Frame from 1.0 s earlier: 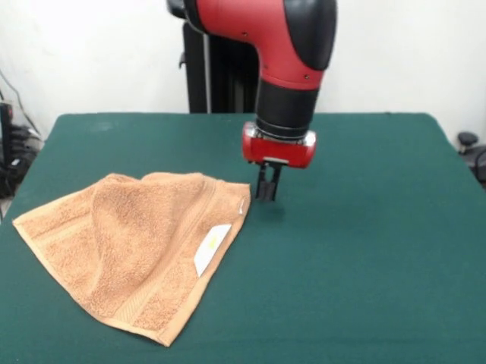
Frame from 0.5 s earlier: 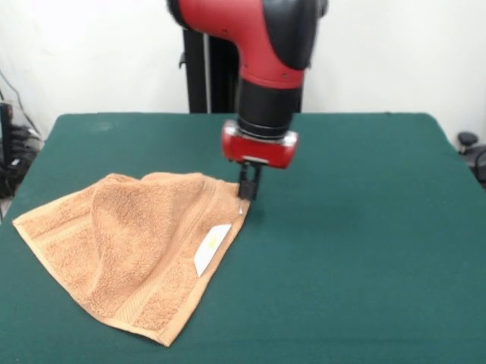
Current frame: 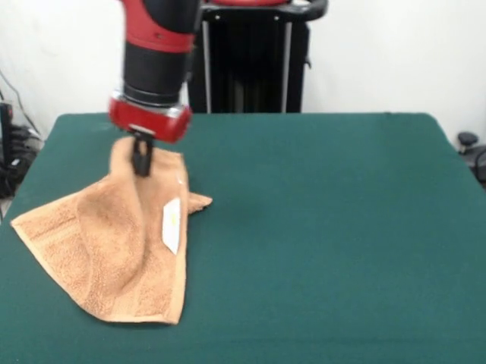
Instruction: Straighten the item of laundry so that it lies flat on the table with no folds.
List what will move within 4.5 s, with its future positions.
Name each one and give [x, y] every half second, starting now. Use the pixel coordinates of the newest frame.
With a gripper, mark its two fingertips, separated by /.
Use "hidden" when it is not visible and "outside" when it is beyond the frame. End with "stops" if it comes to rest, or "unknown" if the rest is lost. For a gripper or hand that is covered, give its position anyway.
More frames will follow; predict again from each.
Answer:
gripper: [141, 174]/[141, 174] [124, 169]/[124, 169] [135, 174]/[135, 174] [170, 187]/[170, 187] [186, 200]/[186, 200] [185, 201]/[185, 201] [185, 204]/[185, 204] [183, 205]/[183, 205] [182, 200]/[182, 200] [208, 193]/[208, 193]

